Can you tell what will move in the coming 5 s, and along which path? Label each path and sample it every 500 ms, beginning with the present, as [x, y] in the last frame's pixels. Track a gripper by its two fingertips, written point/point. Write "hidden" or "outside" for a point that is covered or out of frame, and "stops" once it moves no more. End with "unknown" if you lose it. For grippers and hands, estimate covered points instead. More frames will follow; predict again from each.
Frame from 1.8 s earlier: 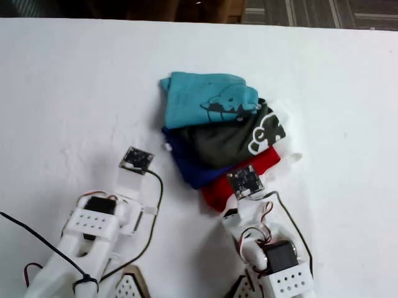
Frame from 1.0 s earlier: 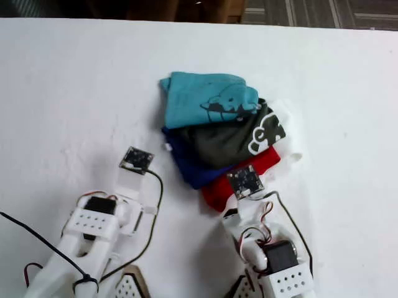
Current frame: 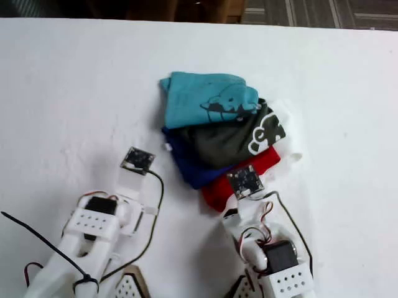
left gripper: [131, 214]/[123, 212] [122, 204]/[114, 203] [114, 197]/[106, 195] [108, 200]/[100, 196] [95, 206]/[87, 202] [86, 212]/[77, 210] [77, 219]/[67, 217] [77, 219]/[67, 217] [76, 186]/[63, 184] [127, 157]/[110, 149] [172, 132]/[153, 121]
right gripper: [231, 225]/[240, 221] [231, 225]/[240, 221] [231, 225]/[240, 221] [231, 225]/[240, 221] [230, 226]/[239, 222] [224, 234]/[233, 229] [218, 241]/[226, 236] [219, 233]/[229, 227] [306, 228]/[353, 239] [319, 227]/[367, 239] [343, 206]/[385, 220]

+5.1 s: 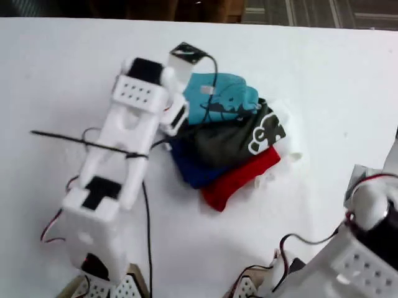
teal printed shirt: [210, 99] [210, 102] [210, 101] [198, 86] [174, 101] [174, 101] [174, 99] [172, 89] [170, 80] [50, 95] [9, 103]
dark green printed shirt: [229, 132] [230, 140] [228, 136] [190, 121] [22, 144] [12, 150] [5, 155] stops
blue shirt: [209, 142] [209, 143] [209, 140] [209, 140] [209, 140] [209, 140] [206, 138] [190, 127] [174, 116] [38, 111] [8, 149]
left gripper: [180, 127]/[160, 116] [210, 148]/[190, 132] [201, 142]/[194, 134] [148, 121]/[141, 116] outside outside [92, 99]/[68, 101] [118, 100]/[101, 99] [144, 100]/[135, 97] outside outside
right gripper: [349, 199]/[389, 214] [340, 211]/[381, 223] [337, 208]/[378, 220] [337, 208]/[378, 220] [337, 208]/[378, 220] [330, 206]/[373, 215] [324, 205]/[367, 211] [318, 213]/[361, 219] [313, 221]/[356, 227] stops

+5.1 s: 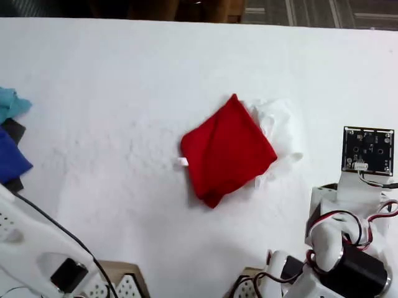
red shirt: [227, 151] [227, 151] [227, 151] [228, 152] [216, 147] [36, 115] [17, 147] [21, 153] [24, 158] stops
left gripper: outside [53, 106]/[26, 109] [193, 142]/[169, 125] [200, 163]/[189, 151] [171, 126]/[164, 121] outside outside outside [101, 110]/[73, 106] [219, 147]/[197, 130] [236, 158]/[217, 143]
right gripper: [312, 222]/[354, 228] [310, 222]/[353, 227] [309, 222]/[353, 227] [309, 222]/[353, 227] [309, 222]/[353, 227] [309, 222]/[353, 227] [309, 222]/[353, 227] [308, 223]/[352, 224] [310, 224]/[355, 223] [328, 231]/[371, 231] [340, 237]/[382, 239]

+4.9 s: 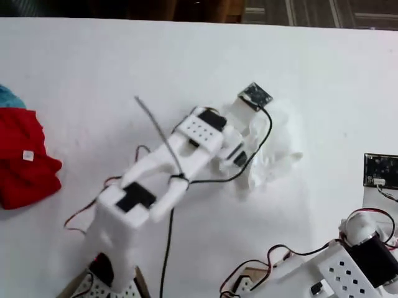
white shirt: [259, 142] [238, 134] [216, 125] [195, 133] [177, 137] [174, 124] [171, 112] [212, 135] [238, 153] [242, 161] [243, 163]
left gripper: [242, 163]/[221, 147] [212, 138]/[199, 128] [183, 113]/[176, 109] [154, 131]/[147, 128] [130, 143]/[123, 140] [124, 131]/[118, 128] [119, 118]/[112, 115] [105, 111]/[96, 109] [102, 112]/[89, 111] [106, 128]/[88, 126] [81, 151]/[57, 151]
right gripper: [343, 239]/[384, 242] [328, 227]/[371, 227] [312, 214]/[357, 212] [260, 183]/[298, 170] [217, 155]/[248, 135] [216, 137]/[236, 124] [215, 118]/[224, 114] [254, 134]/[263, 131] [279, 152]/[289, 148] [269, 170]/[285, 161] [215, 179]/[245, 158]

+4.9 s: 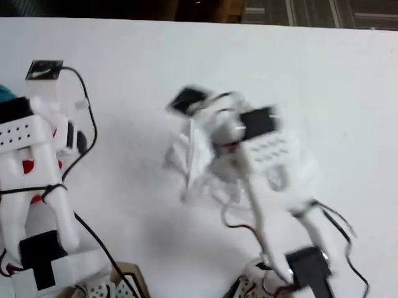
white shirt: [243, 163] [243, 163] [243, 163] [233, 160] [227, 160] [224, 165] [225, 171] [231, 177] [235, 179] stops
left gripper: [83, 148]/[60, 148] [72, 164]/[49, 166] [72, 164]/[49, 166] [72, 164]/[49, 166] [88, 161]/[63, 161] [99, 120]/[72, 118] [143, 109]/[114, 108] [136, 99]/[108, 101] [153, 122]/[127, 121] [160, 142]/[136, 139] [147, 142]/[141, 140]
right gripper: [221, 176]/[252, 155] [192, 189]/[218, 170] [194, 174]/[203, 168] [207, 145]/[216, 139] [218, 129]/[227, 123] [196, 132]/[205, 125] [183, 132]/[192, 125] [188, 135]/[213, 115] [243, 131]/[271, 116] [266, 130]/[295, 118] [266, 130]/[295, 118]

